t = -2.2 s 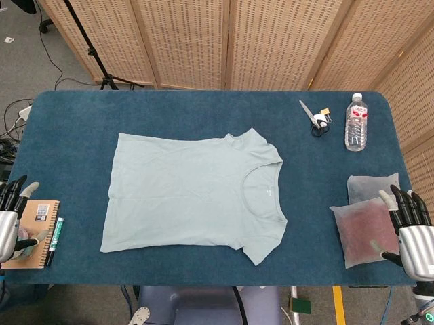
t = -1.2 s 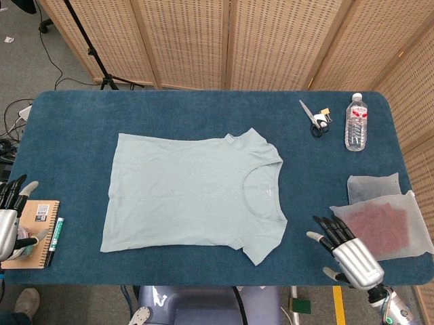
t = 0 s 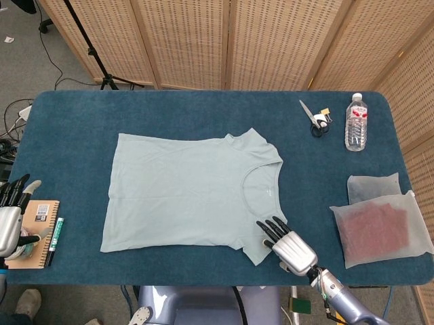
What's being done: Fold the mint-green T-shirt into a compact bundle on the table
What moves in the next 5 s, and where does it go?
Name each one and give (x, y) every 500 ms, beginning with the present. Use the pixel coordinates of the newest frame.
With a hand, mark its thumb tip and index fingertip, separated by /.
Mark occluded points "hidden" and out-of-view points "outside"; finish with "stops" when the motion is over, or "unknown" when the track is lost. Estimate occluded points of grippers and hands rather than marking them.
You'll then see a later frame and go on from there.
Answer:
left robot hand: (50, 229)/(41, 181) (50, 228)/(41, 181) (50, 228)/(41, 181) (51, 228)/(42, 182) (71, 236)/(70, 191) (94, 249)/(95, 219) (108, 255)/(109, 239) (110, 253)/(110, 238) (109, 253)/(109, 239) (110, 252)/(109, 241) (108, 249)/(107, 241)
right robot hand: (281, 264)/(265, 244) (272, 262)/(258, 243) (266, 255)/(255, 243) (262, 249)/(255, 242) (261, 248)/(255, 243) (262, 253)/(256, 247) (264, 255)/(258, 250) (265, 253)/(259, 248) (266, 252)/(260, 247) stops

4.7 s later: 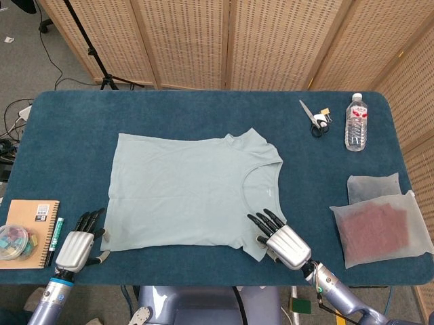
mint-green T-shirt: (197, 194) (197, 194) (197, 194) (196, 196) (195, 206) (193, 217) (192, 228) (192, 224) (195, 209) (195, 202) (194, 199)
left robot hand: (109, 251)/(108, 241) (107, 247)/(106, 241) (106, 245)/(106, 241) (106, 250)/(106, 246) (102, 263)/(103, 259) (98, 277)/(99, 273) (93, 282)/(95, 278) (96, 255)/(98, 251) (93, 217)/(93, 213) (99, 192)/(99, 188) (104, 181)/(105, 177)
right robot hand: (267, 251)/(260, 245) (267, 251)/(261, 245) (266, 252)/(260, 246) (263, 259)/(256, 254) (259, 276)/(251, 272) (256, 295)/(248, 293) (257, 304)/(249, 300) (266, 272)/(258, 268) (277, 227)/(271, 225) (278, 201)/(273, 197) (270, 184)/(266, 181)

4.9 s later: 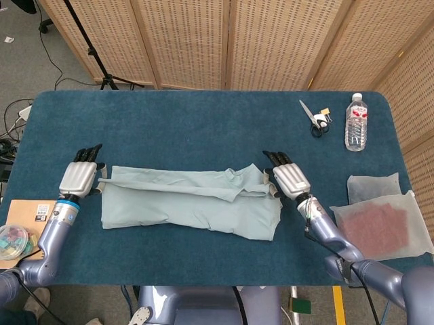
left robot hand: (104, 182)/(104, 178) (104, 176)/(105, 172) (106, 174)/(110, 154) (109, 174)/(111, 148) (106, 176)/(109, 147) (105, 177)/(110, 148) (111, 179)/(115, 148) (115, 177)/(118, 151) (120, 175)/(123, 155) (122, 174)/(124, 162) (119, 174)/(120, 165)
right robot hand: (271, 186)/(266, 183) (270, 175)/(267, 172) (274, 173)/(270, 170) (278, 174)/(272, 162) (288, 175)/(284, 142) (309, 195)/(306, 150) (326, 220)/(323, 174) (331, 228)/(330, 182) stops

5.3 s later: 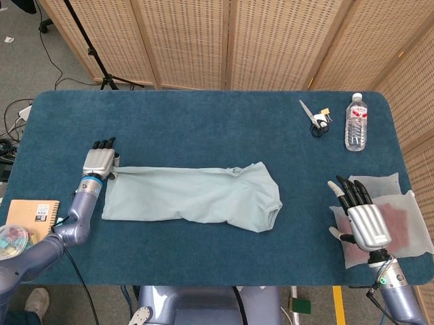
mint-green T-shirt: (193, 195) (165, 187) (133, 178) (127, 177) (143, 177) (156, 178) (161, 178) (165, 179) stops
left robot hand: (116, 173)/(117, 167) (85, 163)/(85, 157) (52, 152)/(52, 145) (66, 149)/(65, 142) (104, 152)/(105, 144) (141, 156)/(143, 148) (167, 159)/(169, 152) (183, 166)/(186, 159) (193, 174)/(199, 159) (192, 180)/(207, 147) (172, 170)/(188, 130)
right robot hand: (330, 228)/(329, 182) (330, 230)/(328, 183) (328, 230)/(326, 184) (329, 230)/(327, 184) (329, 230)/(327, 183) (330, 230)/(330, 182) (332, 228)/(334, 180) stops

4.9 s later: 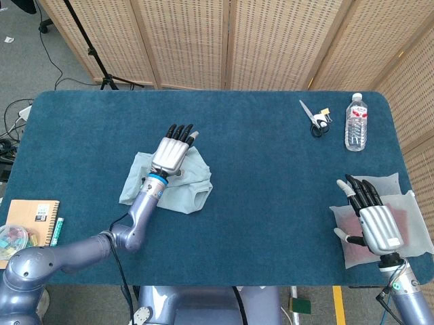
left robot hand: (180, 173)/(197, 133) (140, 157)/(149, 118) (136, 165)/(145, 138) (146, 167)/(161, 144) (154, 168)/(165, 152) (155, 167)/(163, 157) (158, 169)/(164, 162) (165, 180)/(172, 174) (173, 198)/(186, 192) (179, 212)/(206, 204) (175, 201)/(202, 181)
right robot hand: (335, 230)/(338, 181) (332, 232)/(332, 183) (329, 232)/(328, 185) (328, 232)/(327, 185) (329, 232)/(328, 184) (329, 232)/(329, 184) (328, 233)/(328, 185) (327, 235)/(325, 187) (326, 236)/(324, 188) stops

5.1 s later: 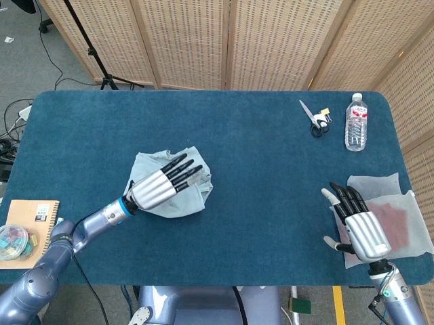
left robot hand: (174, 198)/(200, 175) (163, 181)/(176, 164) (166, 181)/(177, 166) (165, 178)/(173, 167) (161, 173)/(168, 163) (149, 168)/(158, 157) (149, 169)/(165, 133) (160, 168)/(174, 129) (180, 193)/(200, 156) (186, 203)/(208, 170) (193, 206)/(216, 173)

